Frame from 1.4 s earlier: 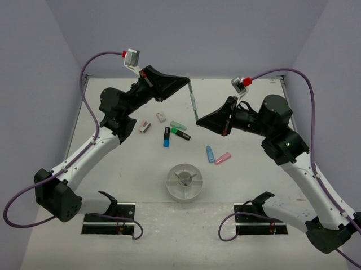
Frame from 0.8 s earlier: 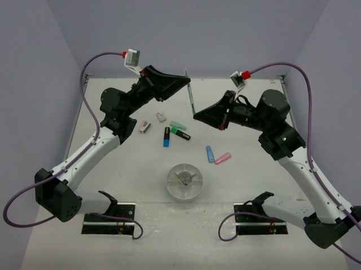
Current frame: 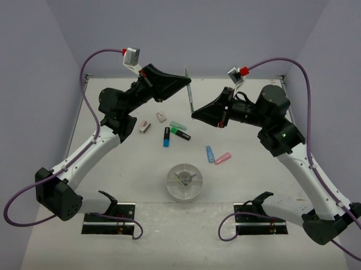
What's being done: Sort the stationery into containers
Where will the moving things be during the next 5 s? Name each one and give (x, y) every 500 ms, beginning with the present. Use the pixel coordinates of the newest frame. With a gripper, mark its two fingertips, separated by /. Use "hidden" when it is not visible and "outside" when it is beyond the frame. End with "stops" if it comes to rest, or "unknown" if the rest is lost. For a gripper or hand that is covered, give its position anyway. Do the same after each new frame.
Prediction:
green and white pen: (190, 94) (191, 98) (193, 102) (195, 107) (195, 109) (196, 110) (193, 112) (189, 111) (183, 131) (180, 139) (184, 144)
robot's left gripper: (190, 79)/(190, 79) (192, 83)/(192, 83) (193, 85)/(193, 85) (195, 76)/(193, 82) (195, 79)/(194, 80) (196, 83)/(196, 83) (194, 85)/(194, 85) (191, 86)/(191, 86) (202, 93)/(203, 93) (197, 96)/(205, 105) (160, 101)/(179, 102)
robot's right gripper: (193, 114)/(193, 113) (188, 106)/(189, 104) (188, 101)/(188, 100) (191, 111)/(192, 110) (192, 114)/(193, 113) (193, 114)/(193, 113) (190, 113)/(191, 112) (186, 110)/(186, 110) (184, 112)/(184, 112) (196, 118)/(196, 118) (212, 123)/(212, 123)

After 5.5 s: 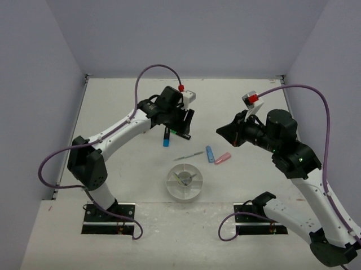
green and white pen: (188, 156) (194, 168) (195, 169) hidden hidden hidden (187, 138) (184, 127) (179, 143) (185, 162) (184, 167)
robot's left gripper: (179, 127)/(189, 132) (191, 151)/(199, 159) (196, 160)/(202, 169) (199, 161)/(205, 170) (201, 164)/(201, 165) (196, 157)/(196, 158) (192, 131)/(192, 131) (189, 107)/(190, 107) (180, 138)/(181, 138) (185, 153)/(186, 154) (183, 157)/(184, 157)
robot's right gripper: (218, 129)/(218, 129) (223, 137)/(227, 135) (224, 137)/(228, 135) (224, 137)/(228, 135) (225, 137)/(230, 134) (226, 135)/(235, 131) (223, 135)/(241, 126) (215, 132)/(233, 126) (211, 132)/(228, 125) (212, 138)/(228, 131) (214, 139)/(229, 132)

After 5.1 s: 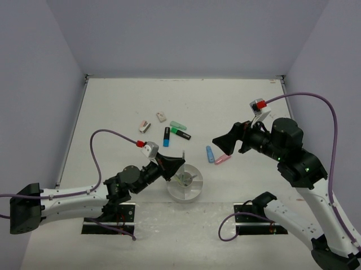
green and white pen: (183, 168) (182, 177) stops
translucent blue correction tape: (210, 154) (210, 154) (210, 154) (210, 154) (207, 149) (199, 131) (197, 125) (192, 127) (179, 141) (173, 159) (176, 168)
robot's left gripper: (183, 158)/(184, 159) (181, 159)/(188, 163) (171, 127)/(190, 129) (155, 116)/(176, 113) (155, 117)/(176, 115) (183, 117)/(197, 116) (194, 116)/(199, 115) (196, 116)/(197, 116) (171, 134)/(171, 134) (175, 159)/(176, 160) (169, 161)/(178, 166)
robot's right gripper: (214, 139)/(229, 132) (212, 141)/(227, 135) (209, 149)/(221, 148) (209, 156)/(217, 155) (208, 155)/(211, 155) (196, 128)/(199, 127) (197, 127)/(200, 125) (196, 128)/(200, 126) (208, 138)/(226, 131) (212, 141)/(231, 139) (214, 151)/(231, 154)

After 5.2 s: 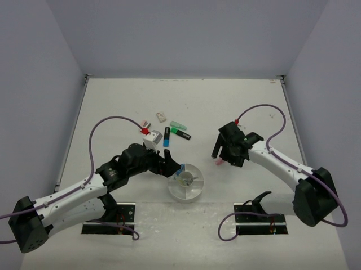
translucent pink correction tape: (223, 159) (223, 157) (209, 142) (196, 132) (191, 132) (187, 138) (183, 153) (179, 168) (179, 172) stops
robot's left gripper: (165, 159)/(180, 165) (167, 138)/(184, 144) (165, 123)/(183, 126) (191, 122)/(200, 123) (196, 123)/(197, 123) (174, 143)/(175, 144) (170, 158)/(170, 158) (173, 164)/(178, 167) (165, 149)/(181, 152) (156, 143)/(176, 145) (155, 146)/(175, 147)
robot's right gripper: (215, 157)/(231, 163) (216, 161)/(227, 165) (210, 156)/(213, 156) (196, 137)/(198, 135) (196, 137)/(198, 135) (201, 145)/(217, 136) (203, 146)/(220, 137) (201, 149)/(217, 141) (186, 133)/(197, 129) (181, 125)/(190, 121) (179, 128)/(186, 125)

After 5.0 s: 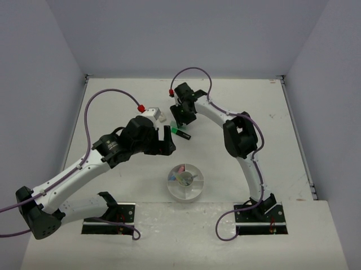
robot's left gripper: (155, 146)/(175, 147) (156, 137)/(175, 139) (152, 126)/(173, 129) (146, 120)/(167, 124) (143, 117)/(165, 121) (145, 116)/(167, 120) (142, 116)/(164, 115) (164, 108)/(182, 104) (170, 116)/(180, 114) (166, 127)/(176, 125) (170, 127)/(178, 125)
robot's right gripper: (179, 128)/(186, 125) (181, 131)/(189, 128) (181, 131)/(188, 129) (180, 128)/(184, 127) (180, 129)/(185, 127) (171, 130)/(180, 129) (176, 114)/(186, 115) (218, 89)/(236, 95) (222, 114)/(241, 119) (221, 115)/(238, 119) (219, 117)/(236, 121)

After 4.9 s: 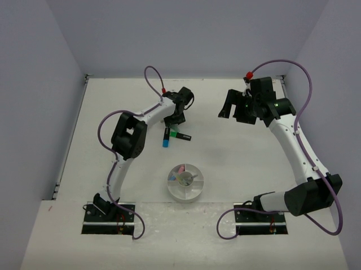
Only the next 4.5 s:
translucent green correction tape: (174, 126) (179, 117) (182, 105) (181, 124) (181, 153) (180, 163) (179, 168) (178, 172) stops
robot's left gripper: (168, 126)/(177, 124) (174, 125)/(178, 125) (183, 97)/(186, 97) (178, 130)/(181, 132) (185, 152)/(187, 154) (179, 162)/(181, 164) (178, 164)/(182, 167) (170, 149)/(181, 153) (161, 139)/(172, 140) (161, 141)/(167, 141)
robot's right gripper: (220, 116)/(237, 120) (218, 118)/(235, 122) (219, 119)/(235, 122) (216, 122)/(233, 125) (218, 129)/(236, 131) stops

